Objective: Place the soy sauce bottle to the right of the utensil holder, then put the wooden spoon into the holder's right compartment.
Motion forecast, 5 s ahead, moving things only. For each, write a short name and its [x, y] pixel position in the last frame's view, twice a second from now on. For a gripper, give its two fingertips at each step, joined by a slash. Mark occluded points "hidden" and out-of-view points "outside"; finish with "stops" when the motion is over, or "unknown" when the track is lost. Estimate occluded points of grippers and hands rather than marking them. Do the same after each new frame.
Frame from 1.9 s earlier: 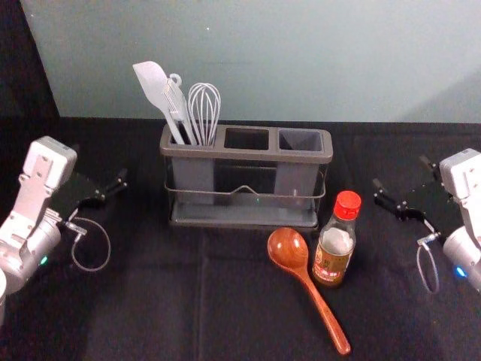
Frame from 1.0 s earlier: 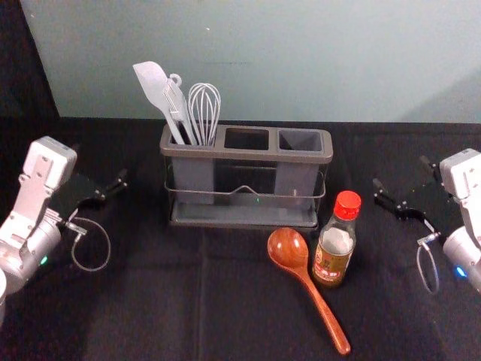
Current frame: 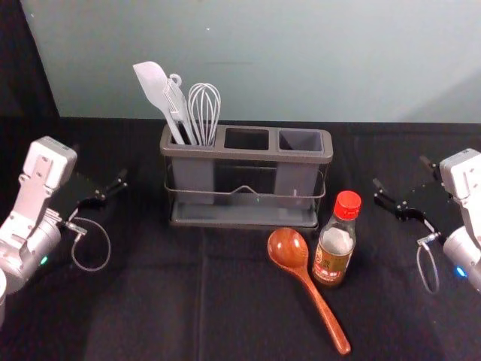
soy sauce bottle with red cap: [337, 241] [337, 241] [337, 241] [337, 241] [337, 241] [337, 241] [337, 241] [337, 241] [339, 237] [351, 220] [362, 203]
robot's right gripper: [376, 184]/[419, 162] [376, 184]/[419, 162] [376, 184]/[419, 162] [387, 196]/[432, 172] [400, 224]/[444, 196] [375, 247]/[413, 213] [334, 233]/[371, 199] [315, 225]/[351, 192] [324, 213]/[346, 194] [335, 203]/[350, 191] [364, 175]/[380, 164]

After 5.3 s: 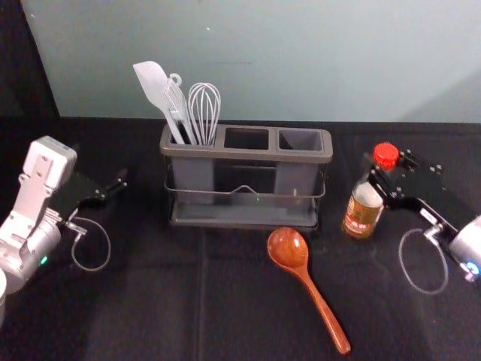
soy sauce bottle with red cap: [369, 193] [359, 186] [348, 180] [343, 178] stops
robot's right gripper: [365, 158]/[380, 149] [350, 145]/[365, 138] [345, 141]/[360, 135] [348, 136]/[381, 123] [347, 167]/[390, 146] [314, 218]/[356, 190] [284, 256]/[322, 227] [285, 255]/[322, 226] [284, 256]/[323, 227] [287, 272]/[327, 244] [277, 269]/[315, 245]

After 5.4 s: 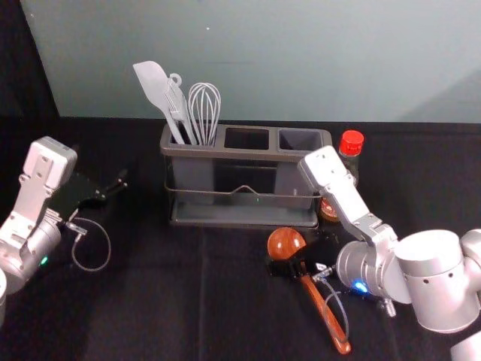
wooden spoon: [306, 282] [306, 282] [304, 282] [310, 257] [317, 226] [328, 195] [321, 157] [313, 120] [311, 111] [311, 109] [310, 107]
robot's right gripper: [269, 264]/[307, 239] [265, 262]/[302, 237] [266, 261]/[298, 240] [265, 241]/[299, 216] [276, 200]/[316, 169] [291, 166]/[333, 137] [279, 122]/[318, 94] [276, 88]/[320, 61] [278, 74]/[324, 49] stops

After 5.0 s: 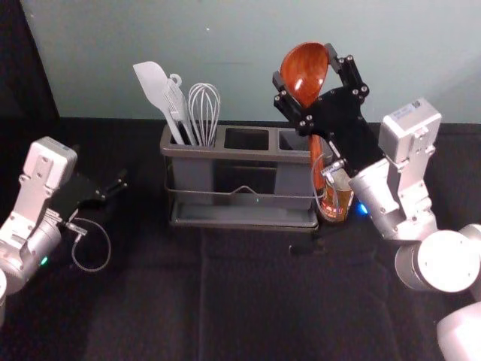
wooden spoon: [310, 107] [302, 95] [294, 83] [288, 79] [289, 99] [291, 117] [290, 141] stops
robot's right gripper: [276, 77]/[322, 51] [268, 43]/[311, 12] [259, 34]/[300, 4] [252, 57]/[290, 29] [255, 77]/[292, 50] [257, 88]/[294, 61] [257, 78]/[303, 47] [266, 100]/[314, 69] [274, 161]/[320, 133] [275, 179]/[321, 151] [280, 177]/[327, 151]

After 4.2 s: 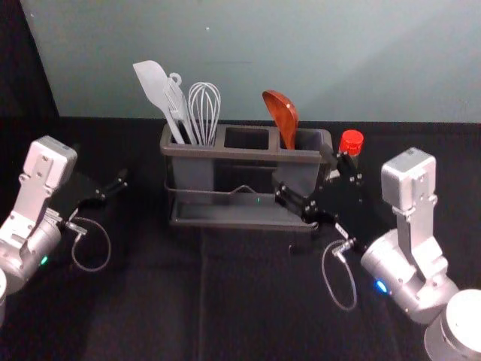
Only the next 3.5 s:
robot's right gripper: [274, 179]/[321, 151] [274, 179]/[320, 151] [312, 191]/[361, 169] [384, 215]/[436, 201] [391, 184]/[441, 171] stops

